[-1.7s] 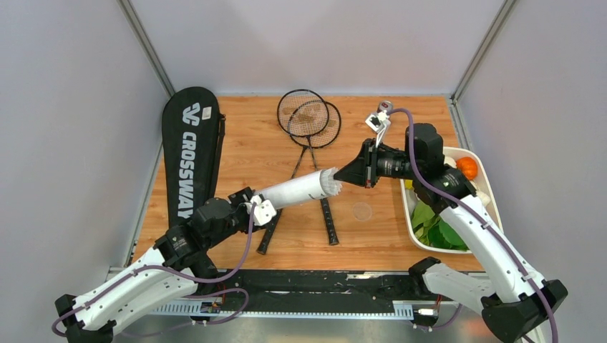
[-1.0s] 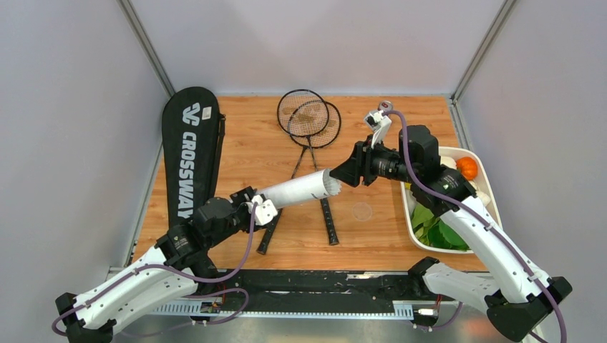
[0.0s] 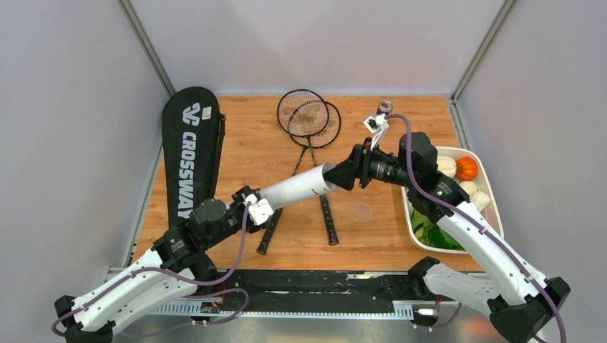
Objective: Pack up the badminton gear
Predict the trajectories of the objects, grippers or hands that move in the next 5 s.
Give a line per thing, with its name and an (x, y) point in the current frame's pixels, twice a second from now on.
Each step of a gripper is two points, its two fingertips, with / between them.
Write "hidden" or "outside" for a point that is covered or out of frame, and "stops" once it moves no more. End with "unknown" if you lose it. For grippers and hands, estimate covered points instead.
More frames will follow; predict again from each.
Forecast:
white shuttlecock tube: (292, 190) (285, 181) (279, 174) (279, 174) (278, 174) (279, 174) (282, 177) (289, 184) (293, 191) stops
clear round tube lid: (361, 211) (361, 211) (361, 211) (361, 211) (360, 211) (361, 205) (350, 169) (338, 157) (335, 176) (336, 185) (336, 184)
robot's right gripper: (322, 176)/(332, 169) (352, 163)/(361, 160) (365, 196)/(367, 197) (367, 212)/(372, 215) (367, 216)/(371, 218) (370, 213)/(370, 213) (364, 159)/(364, 159) (345, 144)/(345, 144) (339, 171)/(339, 171) stops

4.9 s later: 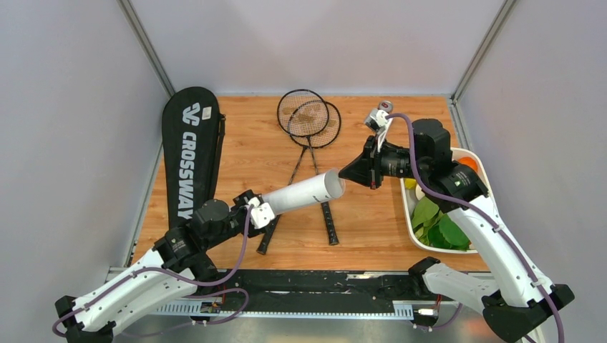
white shuttlecock tube: (295, 195) (296, 197) (296, 198) (297, 199) (295, 201) (288, 175) (288, 167) (293, 183) (306, 175) (349, 165) (366, 178)
clear round tube lid: (336, 184) (335, 186) (334, 187) (332, 190) (327, 193) (309, 154) (300, 120) (297, 130) (311, 114) (348, 100) (355, 121)
robot's left gripper: (263, 197)/(272, 215) (264, 198)/(272, 216) (264, 198)/(273, 216) (261, 202)/(269, 220) (259, 205)/(267, 223) (265, 186)/(277, 204) (276, 180)/(289, 195) (289, 187)/(301, 204) (287, 186)/(301, 204) (273, 188)/(288, 207) (260, 187)/(277, 204)
robot's right gripper: (339, 174)/(339, 174) (339, 177)/(339, 177) (336, 181)/(342, 173) (328, 192)/(333, 184) (321, 195)/(328, 185) (342, 179)/(355, 154) (330, 168)/(339, 142) (284, 179)/(291, 160) (288, 162)/(294, 155) (346, 121)/(357, 120) (348, 154)/(360, 155)

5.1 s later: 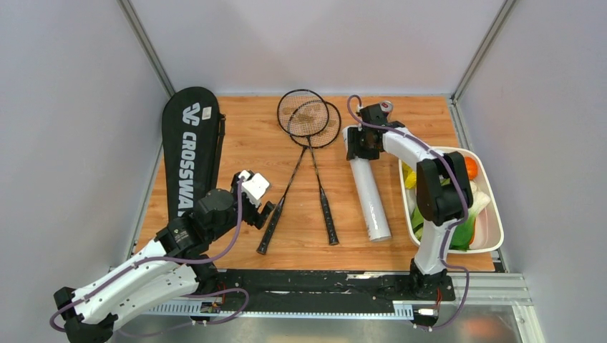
black badminton racket: (313, 159) (313, 159) (313, 159) (313, 159) (312, 160) (310, 164) (307, 164) (306, 163) (308, 158) (308, 153) (306, 148)
robot's left gripper: (258, 187)/(275, 204) (248, 185)/(269, 197) (250, 179)/(271, 185) (253, 186)/(272, 186) (257, 196)/(272, 193) (276, 181)/(290, 176) (298, 174)/(310, 170) (312, 170)/(312, 170) (314, 170)/(314, 170) (315, 165)/(315, 165) (314, 161)/(314, 161)
robot's right gripper: (349, 158)/(363, 158) (351, 150)/(373, 151) (326, 159)/(344, 156) (318, 185)/(327, 182) (318, 184)/(318, 184) (319, 190)/(319, 190) (314, 196)/(314, 196) (305, 204)/(313, 201) (309, 224)/(315, 217) (309, 226)/(310, 221) (309, 221)/(309, 217)

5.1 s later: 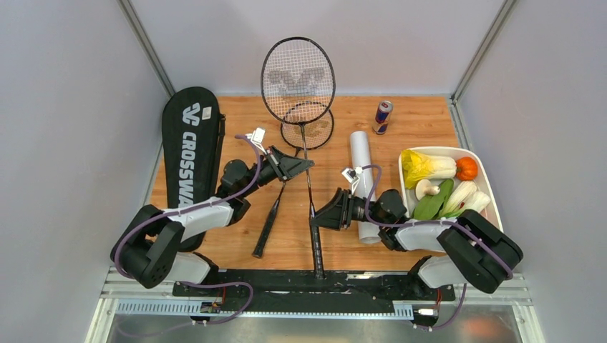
black badminton racket: (305, 148) (305, 150) (321, 150) (327, 148) (330, 147) (324, 154) (317, 163) (310, 172) (310, 171) (304, 174) (292, 183)
black Crossway racket bag: (192, 165) (192, 165) (192, 165) (192, 165) (192, 165) (195, 167) (200, 170) (205, 173) stops
robot's left gripper: (313, 161)/(313, 161) (313, 161)/(313, 161) (288, 170)/(297, 168) (212, 172)/(227, 170) (200, 186)/(210, 185) (206, 185)/(206, 185) (223, 187)/(223, 187) (226, 183)/(226, 183) (226, 190)/(226, 190) (226, 183)/(226, 183) (229, 183)/(229, 183)
robot's right gripper: (309, 221)/(308, 217) (308, 219)/(308, 218) (320, 208)/(320, 207) (324, 210)/(324, 210) (327, 215)/(328, 214) (328, 216)/(328, 215) (328, 219)/(329, 219) (318, 235)/(319, 235) (317, 231)/(319, 231) (316, 233)/(317, 232) (308, 239)/(309, 239)

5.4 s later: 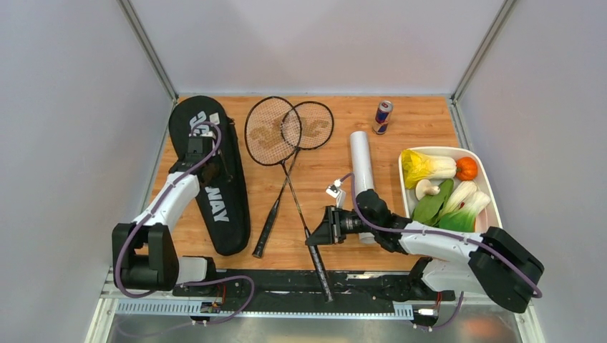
black badminton racket: (290, 187) (273, 198) (275, 205) (267, 208) (250, 192) (242, 180) (240, 174) (240, 173) (243, 172) stops
black Crossway racket bag: (211, 172) (214, 175) (215, 175) (217, 175) (216, 176) (224, 176) (228, 175) (229, 174) (231, 172) (234, 176) (234, 176)
robot's left gripper: (229, 179)/(229, 179) (231, 182)/(231, 182) (232, 182)/(232, 182) (236, 179)/(236, 179) (239, 184)/(239, 184) (244, 187)/(244, 187) (246, 188)/(246, 188) (244, 186)/(244, 186) (244, 184)/(244, 184) (244, 191)/(244, 191) (245, 191)/(245, 191)
robot's right gripper: (305, 243)/(307, 242) (288, 247)/(290, 247) (293, 249)/(295, 249) (281, 246)/(283, 247) (261, 225)/(262, 225) (252, 210)/(255, 210) (246, 201)/(249, 201) (245, 199)/(247, 200) (244, 197)/(246, 198) (250, 201)/(258, 204) (245, 222)/(251, 223)

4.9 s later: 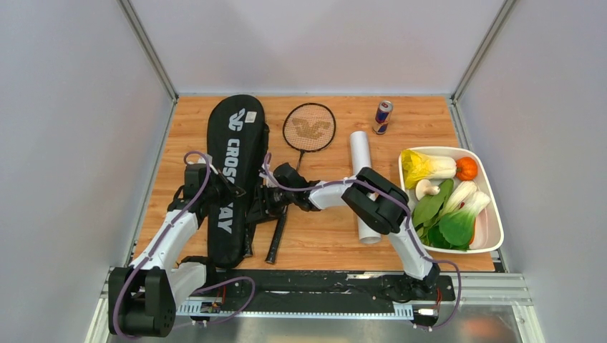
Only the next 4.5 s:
robot's left gripper: (244, 191)/(244, 191) (242, 188)/(242, 188) (241, 191)/(241, 191) (245, 196)/(245, 196) (246, 195)/(246, 195) (257, 195)/(257, 195) (257, 191)/(257, 191) (256, 204)/(266, 199) (258, 219)/(268, 217) (260, 224)/(269, 223)
robot's right gripper: (247, 220)/(253, 221) (241, 215)/(241, 215) (243, 209)/(245, 210) (259, 191)/(266, 192) (254, 184)/(262, 185) (267, 179)/(267, 179) (275, 188)/(283, 187) (273, 217)/(279, 216) (277, 220)/(282, 219) (278, 219)/(283, 218)

